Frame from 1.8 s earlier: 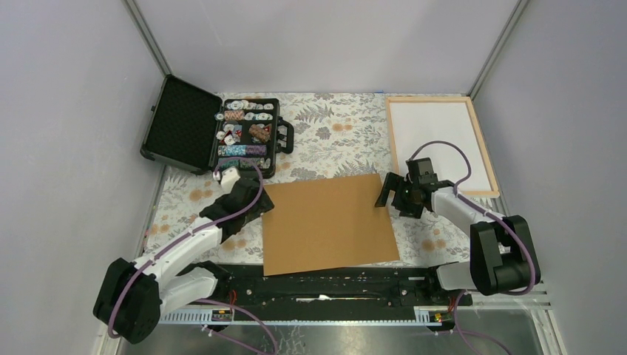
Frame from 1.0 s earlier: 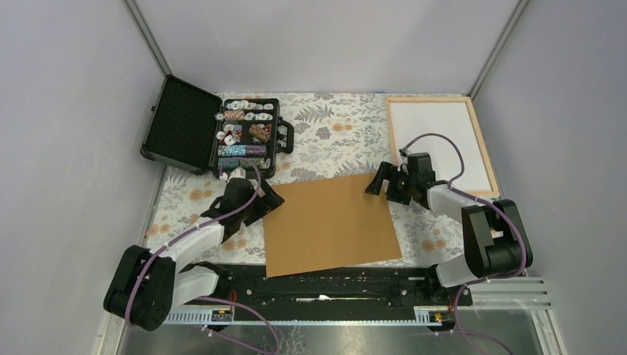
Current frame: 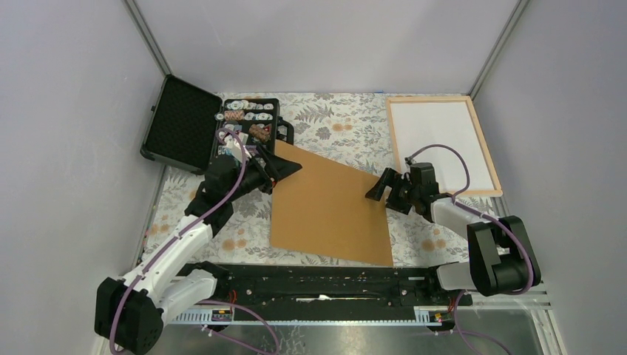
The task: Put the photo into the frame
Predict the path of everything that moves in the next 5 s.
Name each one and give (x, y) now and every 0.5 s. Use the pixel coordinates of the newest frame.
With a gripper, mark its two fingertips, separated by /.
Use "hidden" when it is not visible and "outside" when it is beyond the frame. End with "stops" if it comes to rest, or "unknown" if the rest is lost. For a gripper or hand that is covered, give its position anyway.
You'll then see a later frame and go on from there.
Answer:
brown backing board: (329, 208) (326, 211) (311, 197) (299, 188) (288, 175) (285, 165) (290, 140) (306, 134) (324, 153) (337, 169) (341, 181)
wooden picture frame with white sheet: (442, 146) (442, 146) (442, 146) (442, 146) (439, 148) (420, 160) (410, 169) stops
robot's left gripper: (293, 176)/(301, 165) (286, 181)/(286, 180) (274, 166)/(275, 166) (265, 160)/(265, 160) (256, 147)/(256, 147) (251, 142)/(252, 142) (274, 117)/(274, 117) (297, 110)/(297, 111) (317, 160)/(318, 160) (330, 182)/(330, 183) (344, 198)/(344, 199)
robot's right gripper: (366, 195)/(385, 205) (366, 199)/(385, 208) (387, 165)/(410, 171) (394, 174)/(407, 175) (394, 177)/(401, 177) (382, 189)/(383, 189) (358, 199)/(383, 198) (373, 136)/(391, 157) (371, 138)/(381, 164) (392, 147)/(398, 173) (383, 164)/(385, 170)

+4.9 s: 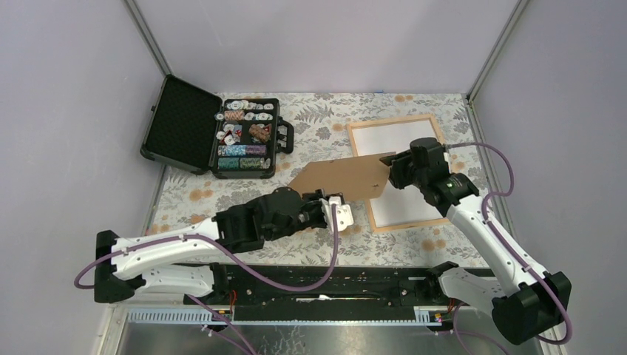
brown backing board: (340, 180) (345, 184) (364, 196) (361, 199) (364, 168) (359, 168) (358, 168) (359, 167) (359, 171) (378, 175) (397, 172)
robot's left gripper: (343, 197)/(343, 197) (336, 208)/(343, 244) (294, 166)/(314, 180) (275, 178)/(285, 170) (279, 187)/(285, 177) (301, 186)/(296, 181) (305, 182)/(304, 180) (309, 172)/(309, 172) (313, 171)/(313, 171) (347, 173)/(347, 173) (368, 171)/(368, 171)
robot's right gripper: (382, 158)/(385, 169) (384, 168)/(384, 168) (387, 161)/(387, 161) (384, 164)/(384, 164) (402, 136)/(402, 136) (399, 132)/(399, 132) (399, 133)/(399, 133) (402, 137)/(402, 137) (418, 141)/(439, 156) (428, 144)/(453, 155) (433, 162)/(461, 170)

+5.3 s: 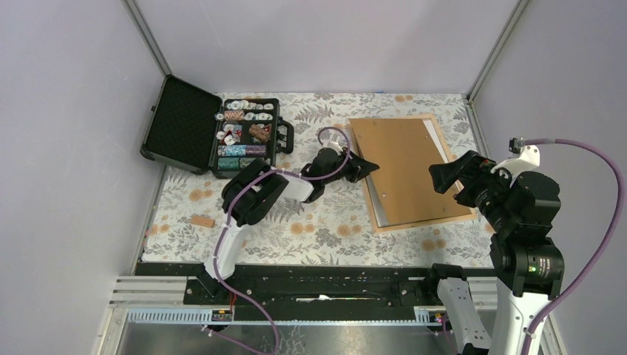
brown backing board: (408, 169) (409, 167) (410, 168) (412, 169) (412, 170) (412, 170) (412, 170) (412, 170) (412, 170) (412, 170) (393, 183)
wooden picture frame with white sheet: (408, 172) (409, 171) (410, 170) (412, 170) (412, 170) (412, 170) (412, 170) (412, 170) (412, 170) (412, 170) (393, 183)
robot's left gripper: (378, 166)/(378, 166) (382, 163)/(382, 163) (383, 161)/(383, 161) (372, 165)/(382, 158) (357, 155)/(378, 148) (309, 163)/(330, 161) (282, 166)/(306, 173) (286, 172)/(308, 178) (289, 172)/(311, 177) (291, 173)/(313, 177) (288, 179)/(311, 179)
robot's right gripper: (432, 165)/(459, 174) (432, 166)/(460, 175) (431, 166)/(459, 176) (429, 167)/(457, 177) (421, 168)/(447, 179) (364, 186)/(385, 192) (352, 188)/(372, 190) (352, 188)/(371, 190) (359, 191)/(379, 193) (357, 190)/(379, 193) (332, 213)/(351, 212)

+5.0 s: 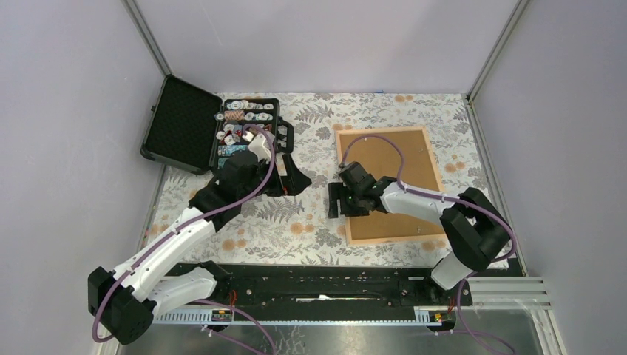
robot's left gripper: (287, 181)/(310, 180) (285, 188)/(306, 183) (279, 184)/(301, 179) (278, 184)/(300, 179) (282, 172)/(305, 168) (282, 161)/(306, 159) (281, 161)/(306, 159) (284, 155)/(309, 154) (304, 139)/(328, 140) (298, 132)/(323, 138) (302, 135)/(327, 141)
robot's right gripper: (330, 215)/(350, 214) (338, 209)/(361, 214) (336, 209)/(355, 210) (342, 209)/(345, 209) (332, 211)/(351, 208) (335, 215)/(351, 213) (342, 213)/(344, 213) (326, 197)/(353, 193) (336, 157)/(362, 159) (329, 135)/(353, 139) (336, 151)/(359, 154)

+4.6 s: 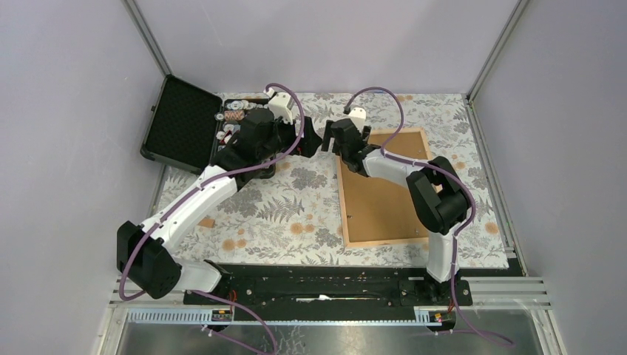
robot's left gripper: (296, 133)/(322, 140) (302, 135)/(326, 141) (289, 132)/(314, 135) (284, 127)/(309, 128) (283, 127)/(306, 127) (283, 127)/(305, 127) (303, 148)/(322, 142) (326, 194)/(338, 191) (336, 189)/(346, 187) stops
robot's right gripper: (329, 140)/(353, 144) (335, 152)/(356, 153) (331, 152)/(346, 152) (336, 153)/(339, 153) (336, 153)/(341, 153) (348, 135)/(367, 139) (353, 139)/(368, 144) (358, 138)/(367, 142) (358, 138)/(363, 141) (357, 133)/(362, 138) (352, 129)/(362, 138)

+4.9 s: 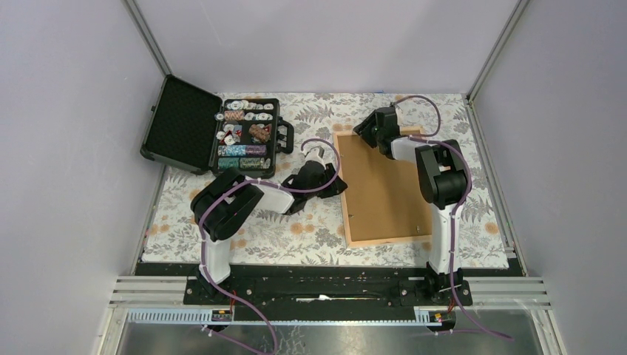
robot's left gripper: (338, 187)/(346, 185) (324, 194)/(343, 193) (330, 198)/(347, 199) (337, 199)/(353, 201) (339, 199)/(354, 201) (339, 199)/(354, 201) (341, 199)/(353, 200) (342, 197)/(348, 197) stops
robot's right gripper: (355, 129)/(362, 136) (364, 167)/(383, 173) (395, 190)/(417, 200) (425, 155)/(443, 169) (422, 149)/(440, 162) (417, 149)/(436, 159) (416, 150)/(434, 158) (418, 150)/(435, 157) (419, 150)/(435, 155) (427, 152)/(434, 154) (422, 150)/(435, 155)

